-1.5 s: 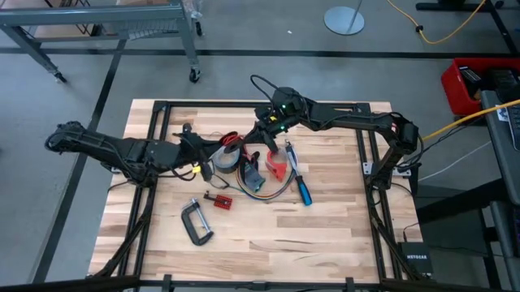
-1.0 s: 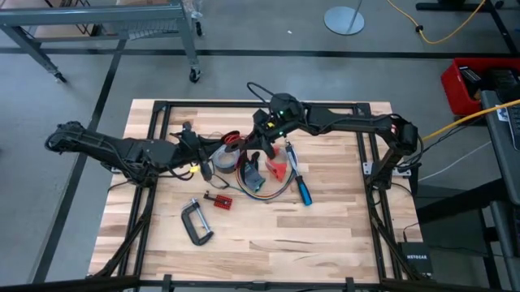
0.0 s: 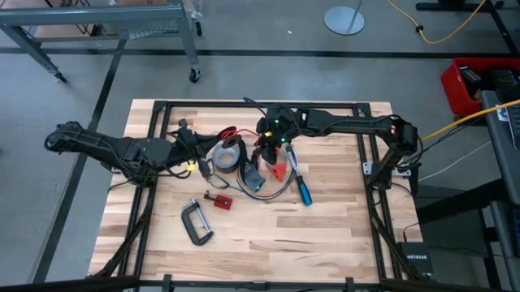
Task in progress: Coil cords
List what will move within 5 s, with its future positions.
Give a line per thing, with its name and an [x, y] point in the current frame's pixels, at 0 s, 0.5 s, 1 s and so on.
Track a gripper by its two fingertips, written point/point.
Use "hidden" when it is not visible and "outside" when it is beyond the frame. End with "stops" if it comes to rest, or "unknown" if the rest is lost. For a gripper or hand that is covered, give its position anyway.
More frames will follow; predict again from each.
black spool of red wire: [229, 136] [229, 136] [230, 136] [230, 136] [230, 136] [231, 136] [234, 135] [237, 133] [234, 128] [225, 125] [221, 127]
robot's left gripper: [221, 137]/[221, 137] [221, 137]/[221, 137] [221, 137]/[221, 137] [221, 137]/[221, 137] [221, 137]/[221, 137] [221, 137]/[221, 137] [220, 132]/[220, 132] [227, 134]/[227, 134] [232, 134]/[232, 134] [216, 126]/[216, 126] [212, 128]/[212, 128]
robot's right gripper: [254, 152]/[255, 146] [253, 147]/[255, 141] [257, 135]/[259, 128] [256, 133]/[258, 126] [259, 134]/[260, 130] [259, 131]/[259, 131] [257, 137]/[257, 137] [244, 147]/[244, 147] [243, 147]/[243, 147] [242, 149]/[243, 142] [242, 145]/[244, 136]

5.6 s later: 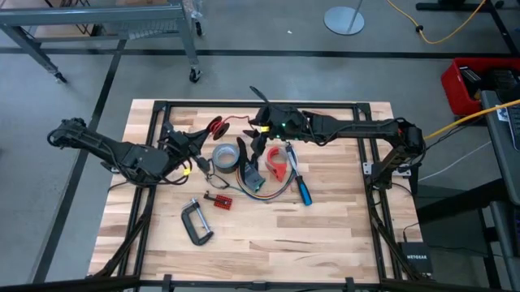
robot's right gripper: [244, 130]/[249, 122] [244, 132]/[249, 124] [240, 121]/[246, 113] [246, 124]/[253, 117] [243, 136]/[248, 128] [253, 134]/[258, 126] [245, 131]/[250, 123] [249, 139]/[254, 131] [243, 130]/[248, 122] [246, 123]/[251, 115] [246, 123]/[251, 115]

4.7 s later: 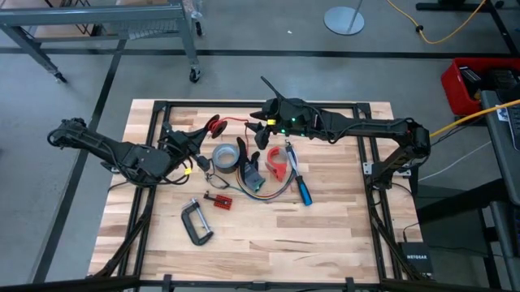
black spool of red wire: [216, 127] [216, 127] [216, 127] [216, 127] [222, 129] [223, 132] [222, 134] [223, 135] [226, 136] stops
robot's left gripper: [207, 128]/[207, 128] [207, 128]/[207, 128] [208, 128]/[208, 128] [208, 129]/[208, 129] [214, 132]/[214, 132] [217, 134]/[217, 134] [215, 138]/[215, 138] [213, 133]/[213, 133] [219, 138]/[219, 138] stops
robot's right gripper: [246, 123]/[251, 115] [245, 123]/[251, 115] [244, 123]/[247, 119] [238, 137]/[238, 136] [231, 142]/[231, 141] [230, 141]/[230, 141] [234, 140]/[234, 140] [236, 151]/[236, 151] [235, 140]/[235, 140] [242, 139]/[242, 139] [238, 143]/[238, 143]

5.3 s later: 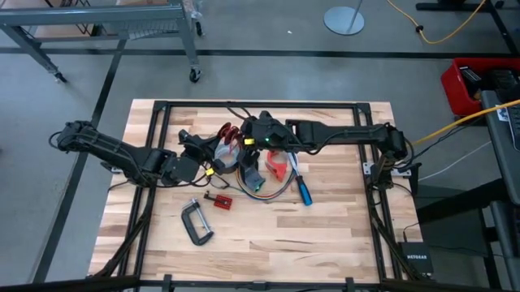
black spool of red wire: [228, 134] [229, 134] [229, 134] [227, 134] [225, 135] [226, 140] [233, 153] [244, 171] [258, 180] [271, 190] [269, 193]
robot's left gripper: [221, 136]/[221, 136] [222, 137]/[222, 137] [222, 138]/[222, 138] [218, 137]/[218, 137] [217, 138]/[217, 138] [217, 142]/[217, 142] [222, 152]/[222, 152] [234, 167]/[234, 167] [255, 173]/[255, 173] [266, 186]/[266, 186] [264, 189]/[264, 189]
robot's right gripper: [237, 137]/[237, 137] [235, 134]/[235, 134] [236, 131]/[236, 131] [238, 143]/[240, 140] [245, 153]/[247, 145] [258, 146]/[260, 138] [289, 136]/[293, 128] [322, 138]/[328, 132] [314, 155]/[318, 149] [292, 173]/[294, 166] [283, 173]/[285, 166]

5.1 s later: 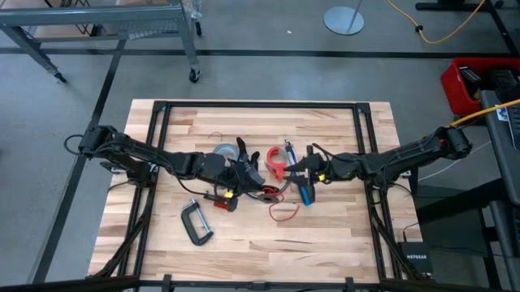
robot's right gripper: [283, 177]/[284, 170] [282, 186]/[281, 178] [278, 188]/[277, 181] [279, 190]/[277, 183] [280, 194]/[278, 186] [280, 194]/[278, 186] [278, 188]/[277, 180] [275, 189]/[274, 182] [269, 199]/[267, 191] [268, 196]/[267, 195] [268, 194]/[268, 193]

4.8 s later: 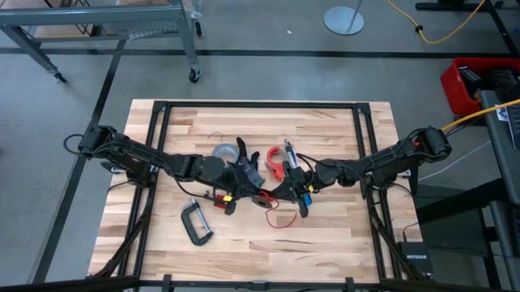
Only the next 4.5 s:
black spool of red wire: [263, 199] [263, 187] [268, 168] [272, 151] [273, 148] [273, 148] [273, 151] [271, 166] [278, 172] [279, 170]
robot's left gripper: [263, 189]/[263, 191] [259, 177]/[258, 183] [255, 180]/[255, 186] [256, 171]/[257, 178] [267, 174]/[268, 180] [269, 176]/[270, 180] [267, 173]/[267, 173] [256, 167]/[256, 167] [253, 159]/[253, 159] [252, 161]/[252, 161]
robot's right gripper: [267, 196]/[267, 195] [270, 188]/[270, 188] [272, 168]/[272, 168] [278, 150]/[278, 149] [279, 147]/[279, 146] [279, 147]/[279, 146] [278, 150]/[278, 150] [277, 164]/[277, 164] [283, 174]/[283, 174] [287, 166]/[287, 166]

